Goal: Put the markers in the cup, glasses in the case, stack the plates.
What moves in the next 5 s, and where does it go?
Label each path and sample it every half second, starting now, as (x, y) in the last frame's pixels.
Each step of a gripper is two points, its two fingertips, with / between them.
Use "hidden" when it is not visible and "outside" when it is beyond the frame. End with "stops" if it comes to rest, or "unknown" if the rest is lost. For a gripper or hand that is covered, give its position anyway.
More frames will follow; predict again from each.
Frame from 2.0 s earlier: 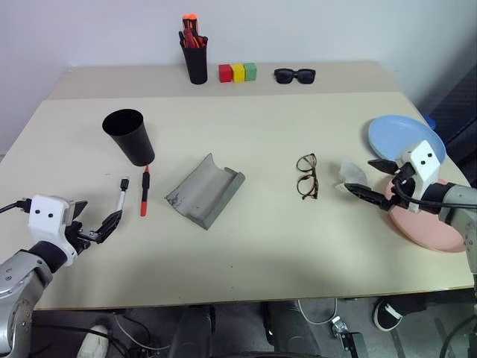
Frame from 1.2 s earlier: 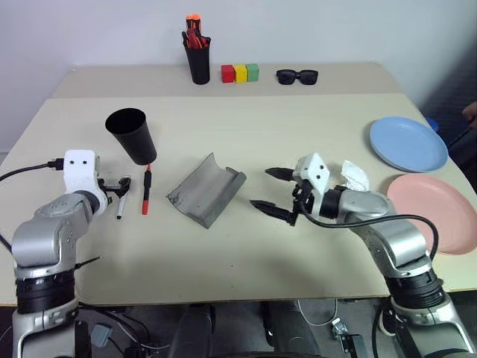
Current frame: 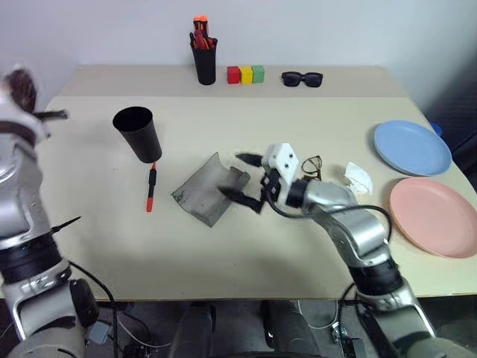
white marker with black cap: hidden (110, 79) (116, 101) (122, 117) (128, 133) (129, 136) (129, 136) (129, 136) (129, 136) (129, 136) hidden
red and black marker: (145, 191) (145, 191) (145, 191) (145, 191) (145, 191) (145, 191) (146, 173) (104, 78) (111, 96) (126, 121) hidden
left gripper: (13, 72)/(25, 69) (102, 54)/(110, 54) (106, 73)/(119, 72) (114, 116)/(132, 115) (121, 160)/(144, 159) (132, 173)/(148, 173) (145, 154)/(154, 154) (92, 58)/(103, 58) (93, 69)/(105, 69) (92, 75)/(113, 75) (146, 92)/(183, 109)
right gripper: (236, 155)/(217, 187) (216, 110)/(186, 135) (216, 119)/(187, 143) (222, 125)/(196, 151) (228, 131)/(204, 159) (229, 136)/(205, 165) (228, 140)/(204, 169) (215, 149)/(196, 183) (212, 146)/(192, 178) (212, 146)/(192, 178) (238, 148)/(221, 181)

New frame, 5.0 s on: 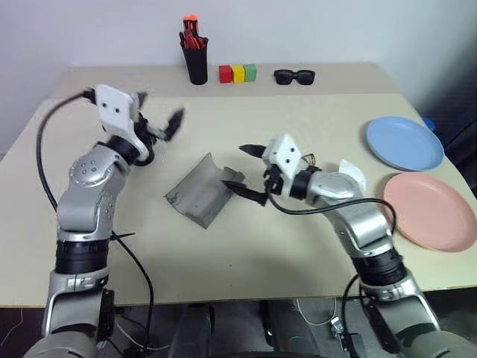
gray glasses case: (206, 191) (206, 191) (209, 183) (218, 183) (214, 182) (213, 181) (226, 195) stops
brown-framed eyeglasses: (308, 176) (308, 176) (308, 176) (308, 176) (308, 176) (308, 176) (308, 176) (308, 176) (308, 176) (294, 174) (234, 173)
left gripper: (146, 92)/(183, 109) (198, 189)/(221, 207) (218, 194)/(222, 201) (223, 192)/(225, 199) (206, 179)/(222, 197) (215, 196)/(221, 202) (208, 211)/(211, 217) (197, 200)/(203, 212) (189, 195)/(198, 210) (181, 195)/(192, 209) (155, 198)/(168, 210)
right gripper: (238, 148)/(221, 181) (270, 166)/(256, 201) (285, 167)/(271, 199) (320, 171)/(299, 195) (314, 177)/(294, 201) (308, 178)/(288, 201) (307, 174)/(286, 198) (306, 177)/(292, 183) (306, 179)/(295, 173) (297, 172)/(295, 169) (236, 169)/(235, 166)

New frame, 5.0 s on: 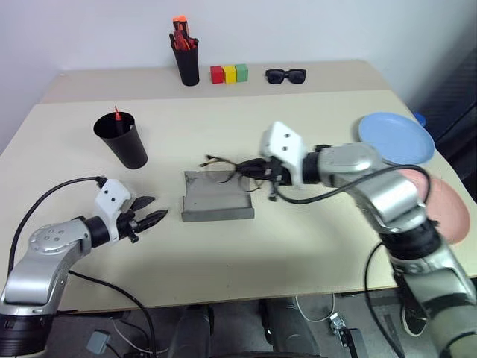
gray glasses case: (224, 195) (224, 195) (224, 195) (224, 197) (226, 204) (227, 212) stops
brown-framed eyeglasses: (234, 173) (225, 191) (224, 203) (224, 204) (224, 207) hidden hidden hidden hidden hidden hidden
blue plate: (406, 143) (406, 143) (406, 143) (406, 143) (406, 143) (406, 143) (406, 143) (408, 142) (417, 134) (430, 125) (432, 169)
crumpled white tissue: hidden (352, 177) (352, 177) (352, 177) (352, 177) hidden (364, 167) (375, 169) (377, 170) stops
left gripper: (155, 198)/(168, 210) (154, 205)/(167, 219) (171, 176)/(174, 178) (211, 151)/(214, 153) (217, 174)/(220, 176) (217, 190)/(220, 193) (221, 182)/(223, 185) (223, 180)/(226, 183) (222, 183)/(224, 186) (223, 181)/(225, 184) (231, 184)/(233, 187)
right gripper: (236, 169)/(235, 166) (224, 186)/(223, 183) (229, 166)/(224, 189) (284, 182)/(274, 205) (308, 176)/(295, 197) (330, 165)/(316, 184) (371, 149)/(363, 160) (385, 150)/(380, 158) (389, 149)/(387, 154) (403, 143)/(401, 147) (400, 166)/(397, 171)

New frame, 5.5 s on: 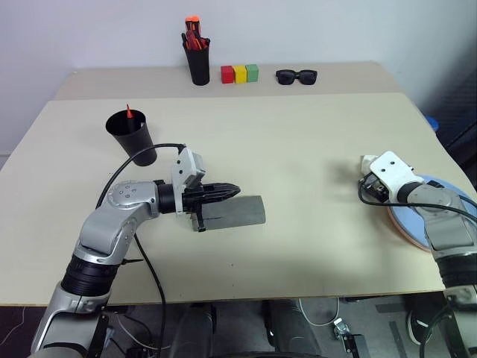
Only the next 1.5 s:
crumpled white tissue: (377, 170) (390, 184) (405, 201) (414, 212)
left gripper: (238, 187)/(241, 190) (218, 183)/(220, 186) (192, 177)/(194, 179) (156, 178)/(159, 181)
right gripper: (397, 189)/(394, 194) (397, 172)/(385, 181) (397, 150)/(379, 163) (370, 133)/(350, 149)

